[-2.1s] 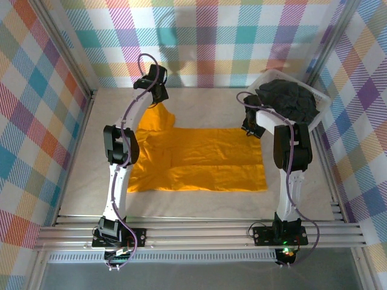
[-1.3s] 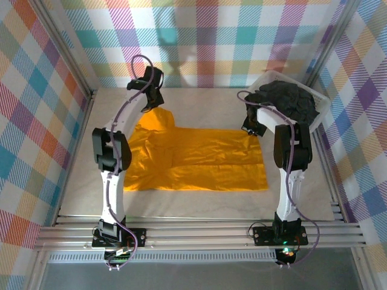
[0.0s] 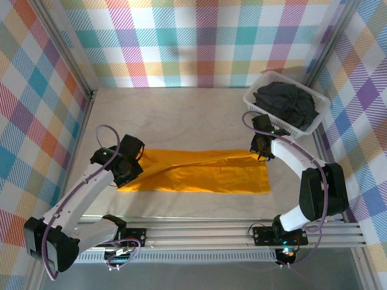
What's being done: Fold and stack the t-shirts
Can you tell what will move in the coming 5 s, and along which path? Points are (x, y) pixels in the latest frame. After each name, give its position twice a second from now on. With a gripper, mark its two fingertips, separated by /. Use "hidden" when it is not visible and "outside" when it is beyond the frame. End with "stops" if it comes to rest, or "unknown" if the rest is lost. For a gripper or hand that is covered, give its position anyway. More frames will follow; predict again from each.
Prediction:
robot's left gripper: (130, 176)/(130, 175) (131, 185)/(131, 185) (131, 185)/(131, 185) (132, 184)/(132, 184) (135, 158)/(135, 158) (135, 154)/(135, 154) (128, 166)/(129, 166) (129, 178)/(129, 178) (128, 178)/(138, 174) (123, 150)/(130, 145) (128, 148)/(128, 148)
robot's right gripper: (261, 149)/(263, 150) (263, 153)/(273, 158) (264, 167)/(270, 177) (261, 169)/(262, 176) (267, 148)/(267, 149) (267, 141)/(267, 141) (267, 158)/(267, 159) (267, 172)/(267, 172) (265, 167)/(270, 173) (255, 158)/(258, 161) (255, 159)/(258, 162)

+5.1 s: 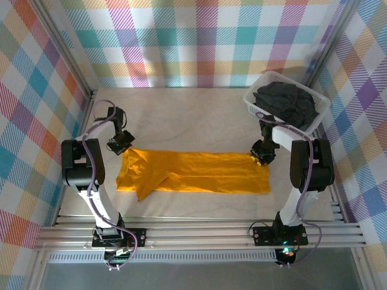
robot's left gripper: (126, 149)/(126, 149) (120, 147)/(120, 147) (129, 146)/(138, 140) (152, 166)/(161, 162) (157, 168)/(164, 165) (168, 181)/(175, 177) (167, 181)/(175, 175) (127, 171)/(133, 165) (130, 177)/(136, 172) (134, 173)/(137, 170) (134, 169)/(134, 169)
robot's right gripper: (255, 160)/(258, 163) (256, 156)/(259, 159) (244, 135)/(255, 142) (229, 140)/(241, 147) (229, 139)/(240, 145) (228, 138)/(239, 144) (228, 140)/(239, 146) (203, 147)/(213, 151) stops

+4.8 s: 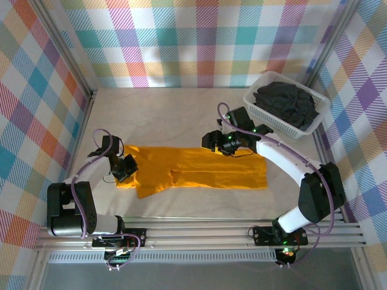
orange t-shirt: (189, 168) (190, 167) (189, 166) (187, 166) (187, 166) (190, 164) (200, 156) (207, 152) stops
robot's left gripper: (135, 171)/(135, 171) (128, 162)/(129, 162) (126, 157)/(126, 156) (125, 156)/(127, 154) (129, 160)/(134, 155) (146, 160)/(150, 155) (179, 113)/(183, 108) (207, 107)/(211, 98) (180, 113)/(190, 105) (173, 207)/(186, 201) (184, 206)/(189, 204)
robot's right gripper: (202, 146)/(211, 150) (201, 143)/(211, 147) (202, 144)/(211, 148) (204, 147)/(214, 151) (235, 153)/(243, 156) (241, 162)/(248, 165) (227, 184)/(234, 188) (206, 185)/(213, 191) (227, 169)/(236, 177) (226, 195)/(235, 201) (224, 201)/(229, 203)

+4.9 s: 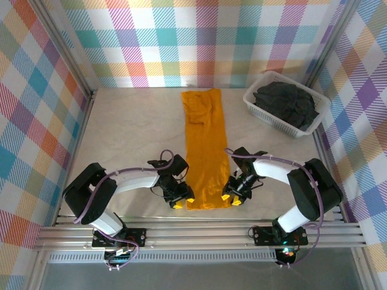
orange t-shirt: (207, 152) (206, 152) (205, 151) (204, 133) (204, 129) (204, 128) (204, 128) (203, 127) (202, 125) (202, 124) (200, 133)
robot's left gripper: (183, 206)/(192, 202) (190, 209)/(191, 209) (194, 199)/(194, 199) (187, 147)/(187, 147) (188, 126)/(188, 126) (188, 122)/(188, 122) (176, 133)/(182, 127) (187, 164)/(193, 156) (192, 157)/(192, 156) (189, 142)/(189, 141) (180, 186)/(180, 185)
robot's right gripper: (224, 199)/(231, 203) (226, 203)/(227, 203) (228, 197)/(228, 197) (223, 145)/(223, 146) (223, 128)/(223, 129) (221, 127)/(221, 127) (227, 126)/(234, 132) (223, 156)/(231, 163) (224, 156)/(224, 156) (226, 137)/(226, 137) (223, 180)/(223, 180)

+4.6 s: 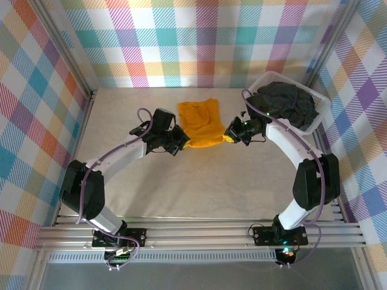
orange t-shirt: (201, 123) (200, 136) (198, 148) (197, 141) (197, 142) (198, 142) (197, 140) (172, 128) (142, 111) (132, 103) (131, 102)
robot's left gripper: (188, 142)/(189, 142) (179, 187)/(179, 187) (180, 154)/(180, 154) (180, 122)/(185, 116) (184, 162)/(192, 150) (203, 161)/(207, 148) (210, 157)/(212, 148) (189, 144)/(189, 135) (140, 126)/(142, 118) (139, 115)/(140, 106) (128, 118)/(134, 98)
robot's right gripper: (224, 137)/(225, 138) (223, 181)/(223, 181) (218, 153)/(218, 153) (215, 120)/(220, 126) (223, 128)/(233, 138) (227, 151)/(235, 160) (229, 152)/(236, 162) (231, 154)/(239, 163) (232, 153)/(240, 163) (232, 154)/(239, 163) (234, 133)/(246, 148)

